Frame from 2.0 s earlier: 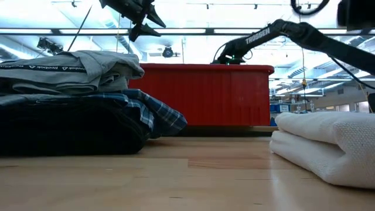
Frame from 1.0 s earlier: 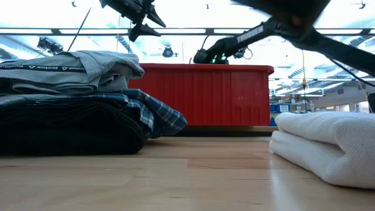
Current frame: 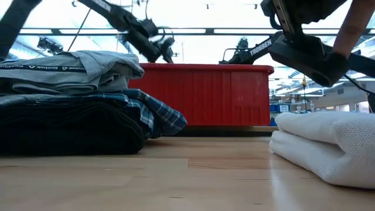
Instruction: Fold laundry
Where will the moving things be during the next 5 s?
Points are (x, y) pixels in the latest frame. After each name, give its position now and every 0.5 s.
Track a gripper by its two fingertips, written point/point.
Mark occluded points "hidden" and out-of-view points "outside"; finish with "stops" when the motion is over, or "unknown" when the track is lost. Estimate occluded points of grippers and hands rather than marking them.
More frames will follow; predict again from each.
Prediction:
folded dark gray pants: hidden hidden hidden hidden hidden hidden hidden (139, 9) (97, 5) (77, 13) (78, 31)
robot's left gripper: (171, 76)/(177, 69) (166, 100)/(173, 94) (166, 100)/(173, 95) (166, 99)/(173, 93) (156, 60)/(161, 54) (146, 49)/(150, 42) (146, 26)/(150, 21) (137, 15)/(141, 9) outside outside outside
robot's right gripper: (198, 101)/(208, 110) (198, 109)/(209, 116) (194, 112)/(205, 123) (186, 112)/(190, 116) (188, 95)/(189, 96) (188, 68)/(189, 70) (189, 30)/(189, 32) outside outside outside (123, 47)/(128, 67)

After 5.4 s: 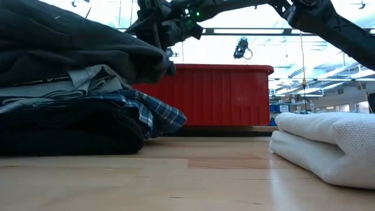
folded dark gray pants: (79, 46) (78, 46) (77, 45) (76, 45) (75, 46) (70, 53) (69, 50) (69, 49) (69, 50) (69, 50) (73, 74)
light gray Reebok garment: (67, 81) (67, 81) (67, 81) (67, 81) (66, 81) (58, 84) (57, 81) (57, 81) (57, 81) (57, 81) (58, 93)
robot's left gripper: outside (120, 4)/outside (121, 13)/(126, 8) outside (132, 52)/(131, 42) (129, 59)/(126, 46) (136, 32)/(135, 20) (124, 71)/(121, 61) (137, 34)/(133, 19) (126, 6)/outside (78, 69)/(65, 59)
robot's right gripper: (128, 31)/(136, 59) (153, 15)/(161, 37) (179, 4)/(187, 21) (184, 8)/(191, 24) (186, 8)/(193, 25) (184, 4)/(191, 22) stops

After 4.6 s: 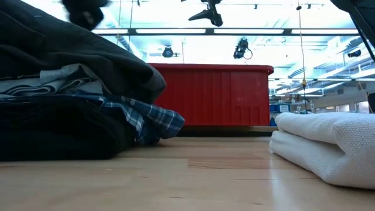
folded dark gray pants: (69, 50) (72, 71) (71, 58) stops
light gray Reebok garment: (57, 81) (58, 91) (58, 85) stops
robot's left gripper: (107, 3)/outside (75, 73)/(62, 62) (85, 2)/outside outside outside outside outside outside outside outside (91, 36)/(93, 21)
robot's right gripper: (182, 1)/(189, 19) (182, 2)/(189, 20) (182, 0)/(189, 19) (167, 9)/(175, 30) (163, 36)/(172, 57) (152, 35)/(159, 61) (156, 21)/(159, 49) (145, 26)/(151, 54) (137, 25)/(145, 52) (142, 41)/(160, 71) (146, 47)/(165, 83)

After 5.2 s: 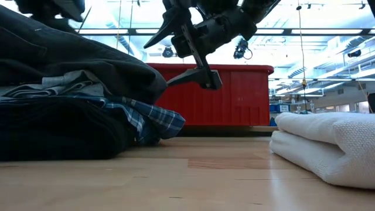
folded dark gray pants: (71, 57) (70, 60) (69, 62) (66, 56) (64, 50) (62, 47) (64, 52) (67, 57) (67, 56) (68, 51) (70, 36)
robot's left gripper: (80, 39)/(81, 22) (51, 77)/(51, 66) (42, 83)/(40, 73) (38, 86)/(36, 76) (38, 87)/(36, 77) (38, 87)/(37, 77) (39, 86)/(38, 76) (40, 86)/(38, 76) (41, 85)/(39, 76) (50, 37)/(47, 23) (63, 18)/(61, 6)
robot's right gripper: (146, 48)/(166, 85) (147, 52)/(166, 87) (145, 49)/(169, 87) (118, 55)/(135, 99) (106, 24)/(116, 67) (99, 9)/(111, 54) (100, 15)/(113, 58) (90, 44)/(106, 85) (95, 54)/(104, 78) (101, 62)/(103, 68) (109, 20)/(110, 26)

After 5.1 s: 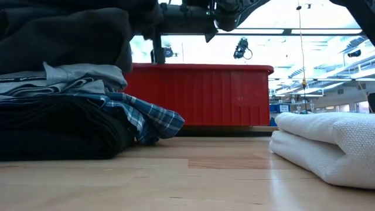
folded dark gray pants: (70, 33) (73, 29) (110, 23) (147, 17) (173, 40) (171, 62) hidden hidden hidden hidden hidden
robot's left gripper: (65, 17)/(64, 5) (81, 9)/outside outside outside outside outside outside outside outside outside (78, 20)/(78, 10)
robot's right gripper: (113, 13)/(113, 19) (116, 6)/(117, 12) outside outside (184, 22)/(184, 24) (177, 58)/(177, 61) (183, 90)/(185, 92) (188, 98)/(193, 104) (189, 101)/(201, 112) (201, 85)/(214, 93) (190, 24)/(199, 40)

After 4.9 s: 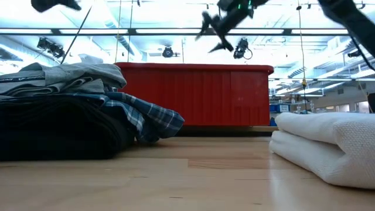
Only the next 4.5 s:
light gray Reebok garment: (62, 79) (62, 79) (62, 79) (62, 79) (62, 79) (61, 79) (60, 75) (59, 71) stops
blue plaid garment: (99, 114) (99, 114) (99, 114) (99, 114) (99, 114) (99, 114) (102, 111) (105, 109) stops
robot's left gripper: (82, 10)/(83, 1) (58, 49)/(56, 33) (54, 46)/(52, 29) (23, 68)/(11, 53) outside outside (9, 115)/outside stops
robot's right gripper: (194, 38)/(204, 52) outside/(175, 7) outside/(139, 21) outside/(117, 41) (105, 43)/(121, 77) (92, 69)/(111, 99) (74, 49)/(97, 87) (71, 31)/(98, 72) (81, 6)/(105, 48) (90, 7)/(116, 48)

